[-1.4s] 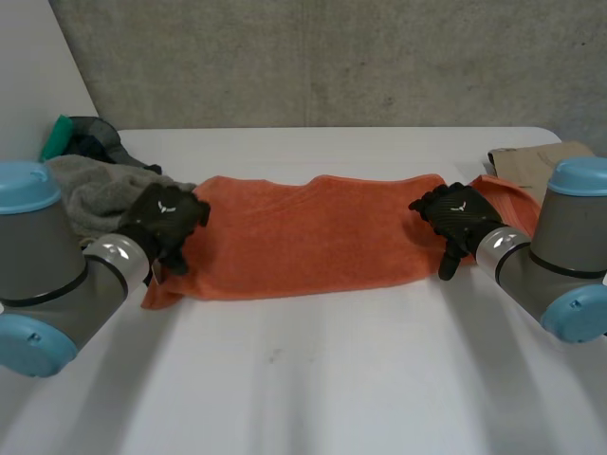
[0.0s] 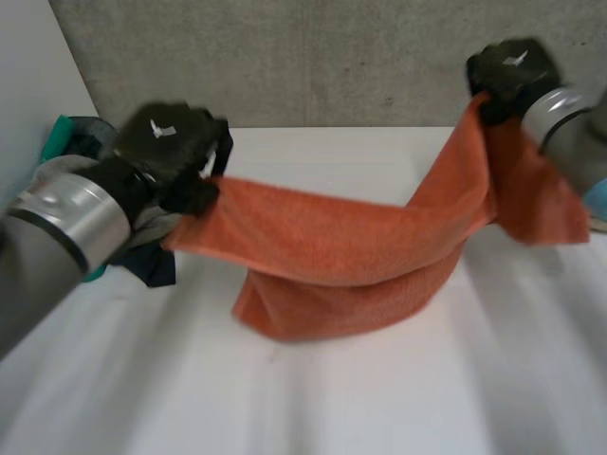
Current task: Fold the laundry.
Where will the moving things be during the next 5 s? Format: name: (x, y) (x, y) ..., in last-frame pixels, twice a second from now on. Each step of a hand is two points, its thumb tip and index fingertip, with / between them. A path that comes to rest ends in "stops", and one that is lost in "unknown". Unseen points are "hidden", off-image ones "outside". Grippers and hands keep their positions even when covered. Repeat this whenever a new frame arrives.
orange towel: (379, 237) (337, 265) (328, 264) (324, 245) (332, 227) (337, 222) (338, 211) (335, 155) (348, 30) (330, 213) (332, 215)
left robot hand: (214, 192)/(217, 175) (203, 223)/(205, 206) (190, 214)/(192, 198) (184, 167)/(190, 152) (182, 188)/(186, 175) (182, 199)/(186, 186) (160, 154)/(162, 140) (93, 22)/(90, 8) outside (174, 223)/(182, 192) (157, 260)/(183, 219)
right robot hand: (485, 117)/(475, 95) (480, 200)/(464, 124) (459, 235)/(447, 193) (471, 152)/(465, 129) (481, 200)/(472, 179) (487, 245)/(475, 227) (482, 229)/(472, 216) outside outside (519, 229)/(508, 213) (528, 243)/(519, 227)

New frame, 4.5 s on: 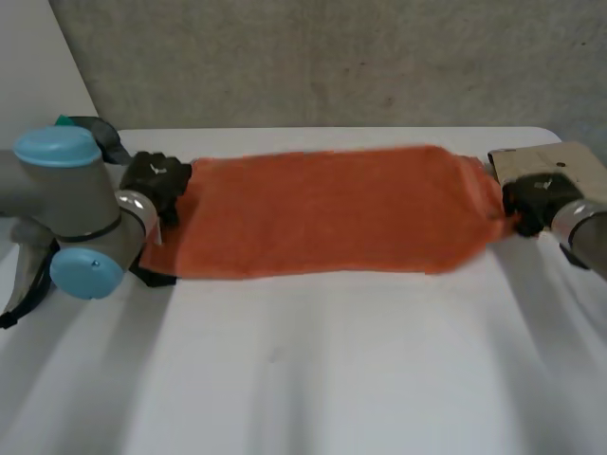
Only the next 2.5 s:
left robot hand: (174, 223)/(182, 192) (157, 260)/(183, 219) (165, 261)/(194, 228) (170, 267)/(192, 241) (175, 273)/(196, 247) (176, 278)/(204, 246)
right robot hand: (519, 229)/(508, 213) (528, 243)/(519, 227) (523, 247)/(514, 234) (521, 250)/(512, 237) (525, 251)/(514, 238) (531, 250)/(520, 238)

